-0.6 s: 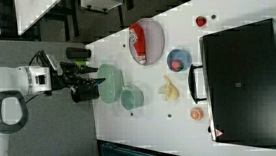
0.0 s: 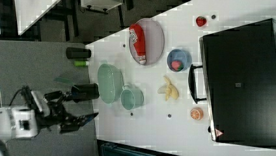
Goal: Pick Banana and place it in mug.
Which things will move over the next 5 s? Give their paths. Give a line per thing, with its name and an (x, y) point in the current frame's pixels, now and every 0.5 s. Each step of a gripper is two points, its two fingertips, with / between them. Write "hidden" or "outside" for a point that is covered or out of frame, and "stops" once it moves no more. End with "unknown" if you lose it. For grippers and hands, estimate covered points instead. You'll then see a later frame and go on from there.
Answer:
yellow peeled toy banana: (170, 90) (170, 90) (170, 90) (170, 90) (170, 88) (157, 86) (132, 88) (110, 89) (115, 94) (120, 99) (130, 101)
black robot gripper: (81, 94)/(99, 113) (124, 97)/(136, 107) (165, 100)/(171, 101) (169, 95)/(173, 96) (171, 91)/(174, 91) (157, 90)/(160, 90) (132, 92)/(135, 92) (111, 94)/(114, 95) (115, 98)/(118, 100) (119, 103)/(122, 105) (117, 103)/(126, 110)

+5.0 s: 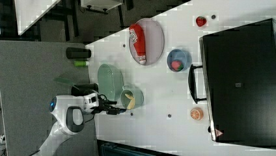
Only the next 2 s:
black robot gripper: (117, 103)/(126, 110) (107, 92)/(118, 101) (101, 88)/(113, 100) (96, 87)/(110, 103) (91, 86)/(107, 107)

